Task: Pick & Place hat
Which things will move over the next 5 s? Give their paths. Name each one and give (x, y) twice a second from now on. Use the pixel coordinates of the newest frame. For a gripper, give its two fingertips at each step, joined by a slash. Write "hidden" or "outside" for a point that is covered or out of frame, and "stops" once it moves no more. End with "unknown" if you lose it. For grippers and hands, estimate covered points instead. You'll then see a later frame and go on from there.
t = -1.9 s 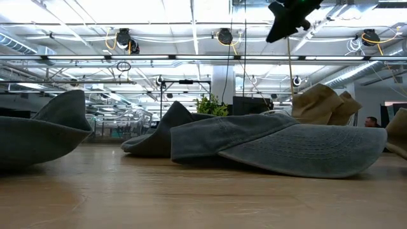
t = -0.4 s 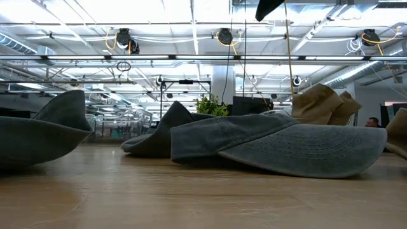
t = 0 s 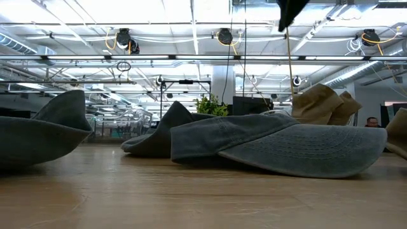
tan baseball cap: (399, 134) (399, 134) (399, 134) (399, 134) (399, 134) (399, 133) (400, 132) hidden (324, 4) hidden hidden
robot's right gripper: (284, 25)/(281, 29) (304, 27)/(296, 38) (346, 21)/(326, 44) outside/(402, 74) outside outside outside outside outside outside outside

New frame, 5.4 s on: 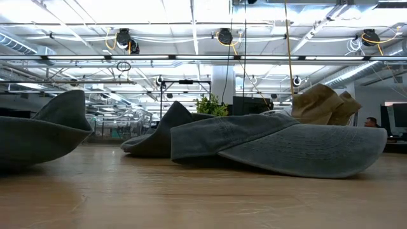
tan baseball cap: hidden hidden hidden hidden hidden (170, 2) (162, 2) (155, 1) (156, 2) (157, 2) (195, 5)

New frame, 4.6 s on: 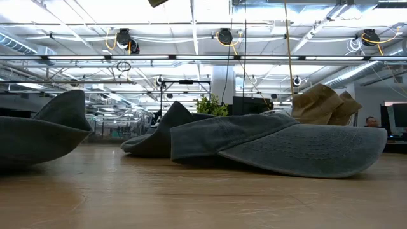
tan baseball cap: (157, 2) (204, 6) (252, 10) (290, 14) (289, 18) (257, 19) hidden hidden hidden hidden hidden

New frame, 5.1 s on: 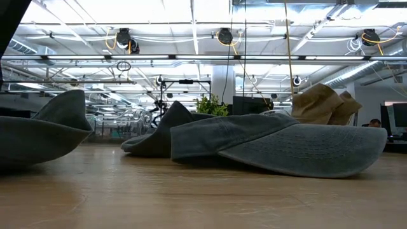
tan baseball cap: hidden hidden hidden hidden hidden hidden hidden (178, 3) (182, 3) (187, 3) (188, 3)

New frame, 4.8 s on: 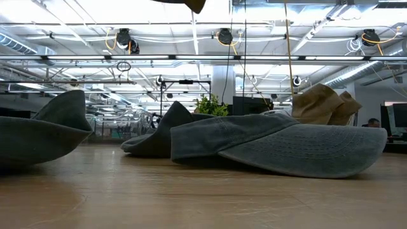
tan baseball cap: (187, 3) (189, 3) (183, 3) (230, 7) (267, 21) (273, 40) (280, 66) (290, 77) (292, 89) (291, 102) (298, 112)
robot's right gripper: outside outside outside outside outside outside (268, 28)/(268, 28) (278, 39)/(278, 39) (269, 53)/(269, 53) (275, 67)/(275, 67) (290, 91)/(290, 91)

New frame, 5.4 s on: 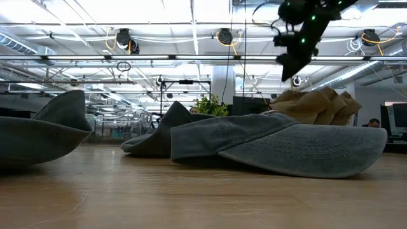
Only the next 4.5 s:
robot's left gripper: outside outside outside outside outside (62, 2)/outside outside stops
robot's right gripper: (284, 78)/(289, 75) (270, 43)/(282, 44) (253, 11)/(264, 18) outside/(258, 1) outside outside outside outside/(277, 13) outside/(311, 16) outside/(382, 17)

